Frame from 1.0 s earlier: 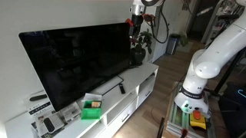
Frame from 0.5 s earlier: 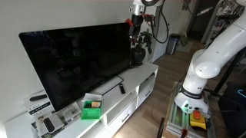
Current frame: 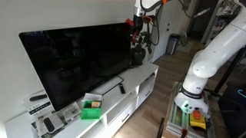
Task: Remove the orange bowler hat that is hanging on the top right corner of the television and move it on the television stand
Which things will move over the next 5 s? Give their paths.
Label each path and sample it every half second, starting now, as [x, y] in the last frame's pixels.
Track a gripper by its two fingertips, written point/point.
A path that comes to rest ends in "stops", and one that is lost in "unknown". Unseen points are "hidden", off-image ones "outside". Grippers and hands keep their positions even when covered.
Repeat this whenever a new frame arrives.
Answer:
orange-red bowler hat: [133, 31] [133, 31] [133, 31] [133, 31] [133, 31] [134, 31] [136, 31] [142, 31] [147, 40] [149, 54] [147, 60]
gripper: [138, 35]/[132, 38] [140, 27]/[134, 31] [143, 24]/[135, 27] [141, 23]/[133, 25] [137, 23]/[132, 25] [133, 23]/[132, 23] [134, 22]/[134, 22] [139, 21]/[139, 21] [147, 30]/[147, 30] [149, 44]/[148, 44] [147, 51]/[147, 51]

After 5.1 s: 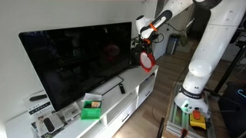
orange-red bowler hat: [147, 61] [147, 63] [148, 65] [147, 67] [146, 68] [143, 71] [140, 74] stops
gripper: [147, 51]/[147, 51] [148, 51]/[148, 51] [146, 56]/[146, 56] [145, 58]/[145, 58] [142, 61]/[142, 61] [139, 63]/[139, 63] [139, 63]/[137, 66] [138, 60]/[134, 65] [141, 58]/[136, 62] [145, 55]/[140, 58] [148, 50]/[143, 53]

